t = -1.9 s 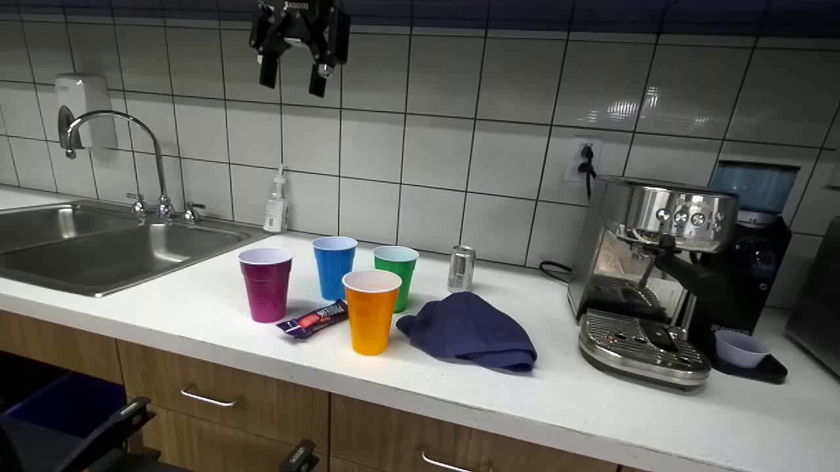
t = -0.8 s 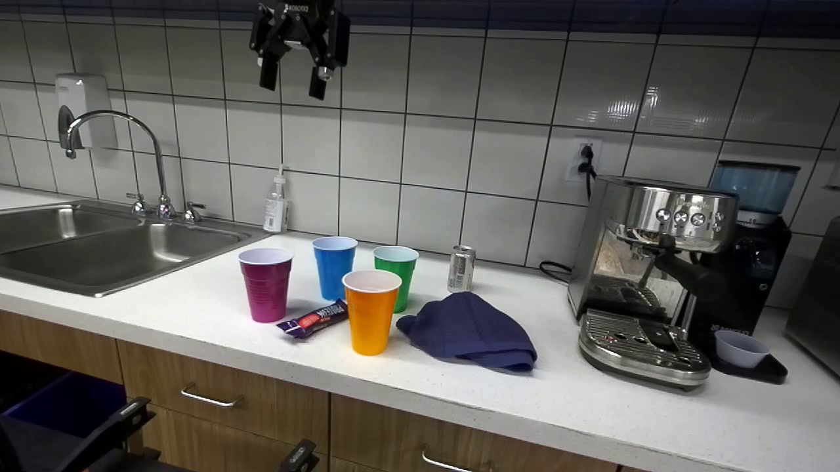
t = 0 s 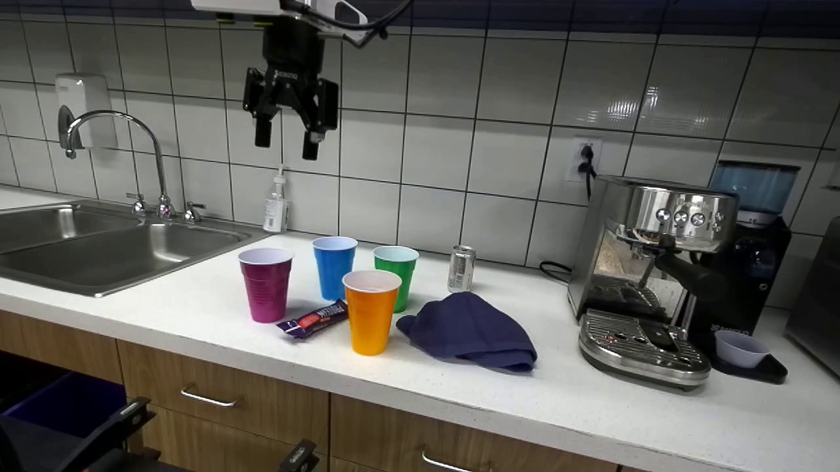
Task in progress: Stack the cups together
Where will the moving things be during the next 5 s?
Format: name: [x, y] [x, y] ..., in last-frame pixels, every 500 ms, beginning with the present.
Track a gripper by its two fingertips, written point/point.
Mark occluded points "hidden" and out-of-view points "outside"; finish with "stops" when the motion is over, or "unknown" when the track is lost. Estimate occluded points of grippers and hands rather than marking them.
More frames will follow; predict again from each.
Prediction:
gripper: [310, 160]/[264, 149] [308, 195]/[263, 182] [320, 218]/[280, 204] [330, 231]/[296, 217] [345, 232]/[317, 217] [356, 241]/[329, 226] [354, 254]/[329, 239] [353, 264]/[329, 249] [348, 268]/[335, 259] [342, 265]/[342, 264] [337, 256]/[336, 255]

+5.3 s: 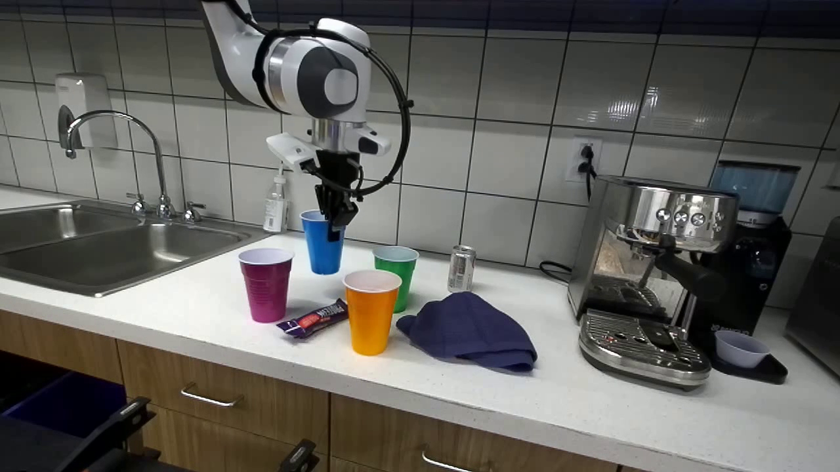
blue plastic cup: [323, 241] [321, 225] [321, 218] [325, 218] [332, 218] [339, 221] [347, 226] [355, 230] [358, 234] [362, 240] [368, 248]
gripper: [333, 241]/[333, 241] [332, 224]/[332, 224] [332, 218]/[332, 218] [337, 219]/[337, 218] [342, 219]/[342, 218] [360, 215]/[359, 214] [372, 221]/[371, 220] [365, 230]/[365, 230] [366, 234]/[366, 234] [371, 239]/[370, 238] [376, 246]/[376, 245]

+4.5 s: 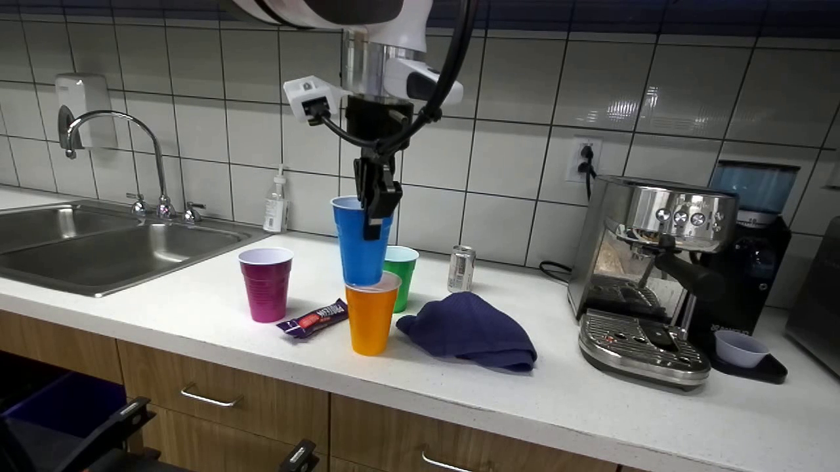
blue plastic cup: [362, 240] [368, 249] [370, 267] [371, 287] [371, 307] stops
green plastic cup: [394, 278] [394, 278] [394, 278] [394, 278] [394, 278] [394, 278] [394, 278] [394, 278] [398, 277] [405, 270] [401, 254]
gripper: [371, 239]/[371, 239] [376, 246]/[376, 246] [380, 255]/[375, 249] [388, 257]/[371, 236] [391, 252]/[372, 229] [401, 255]/[383, 235] [414, 267]/[396, 248] [418, 279]/[402, 264] [416, 281]/[410, 275] [416, 272]/[415, 271] [411, 253]/[411, 252]

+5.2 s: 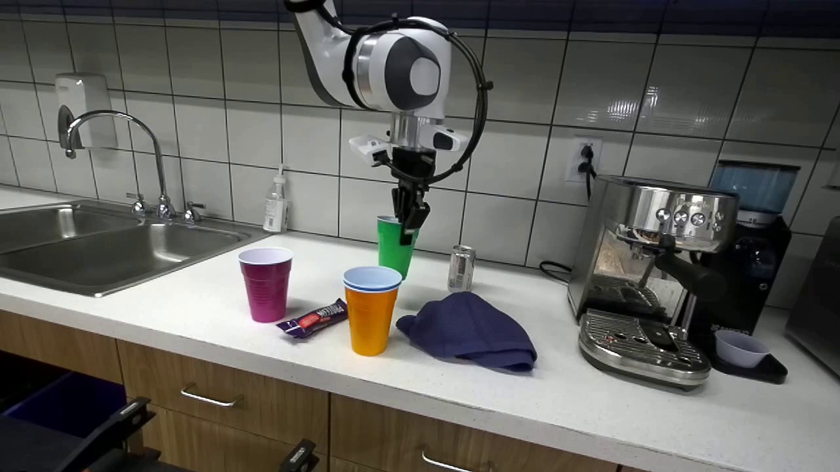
green plastic cup: [396, 246] [384, 234] [382, 219] [381, 221] [381, 223] [381, 228] [376, 233] [375, 244] [373, 282] [371, 303] [371, 303]
gripper: [406, 246]/[405, 246] [394, 232]/[393, 232] [391, 218]/[391, 217] [391, 216]/[391, 216] [390, 223]/[390, 222] [390, 226]/[390, 226] [386, 232]/[385, 231] [384, 234]/[383, 234] [387, 240]/[378, 225] [381, 236]/[364, 211] [326, 216]/[306, 195]

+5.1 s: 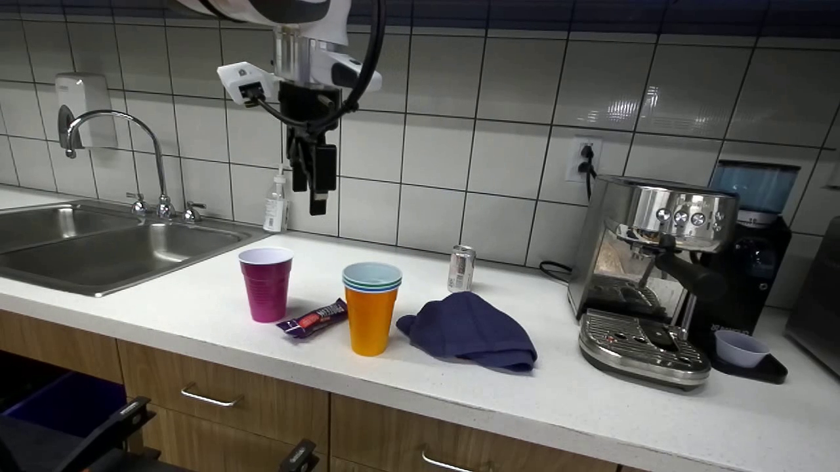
purple plastic cup: [266, 283] [266, 283] [266, 283] [266, 283] [266, 283] [266, 283] [266, 283] [266, 283] [272, 283] [275, 281] [279, 269]
gripper: [319, 214]/[299, 193] [277, 213]/[254, 193] [234, 223]/[212, 204] [217, 232]/[202, 217] [228, 237]/[217, 225] [247, 242]/[237, 231] [263, 251]/[253, 241] [270, 267]/[261, 260] [274, 271]/[272, 269] [273, 269]/[273, 269] [273, 258]/[272, 258]

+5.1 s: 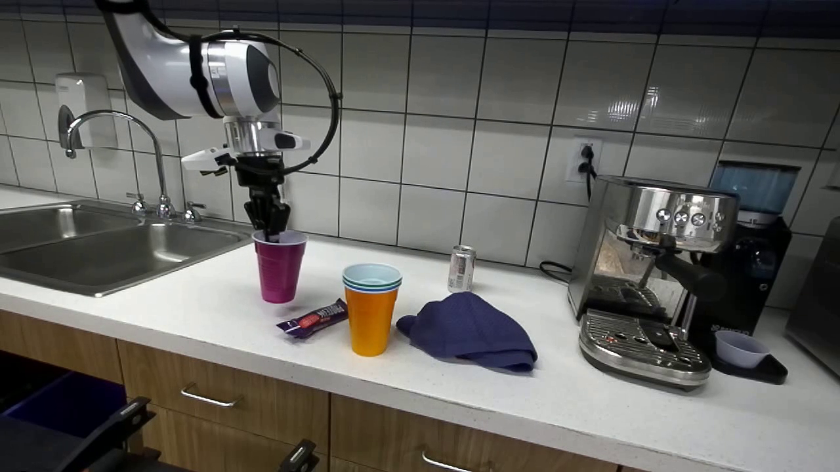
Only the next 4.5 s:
purple plastic cup: [280, 265] [284, 247] [289, 231] [300, 209] [313, 195] [334, 199] [356, 207] [377, 215] [376, 230] [373, 277]
gripper: [274, 254]/[273, 253] [276, 235]/[275, 235] [279, 218]/[278, 218] [289, 198]/[288, 198] [299, 182]/[298, 182] [326, 179]/[324, 179] [343, 190]/[342, 189] [358, 204]/[357, 204] [358, 218]/[356, 218] [360, 223]/[354, 223]

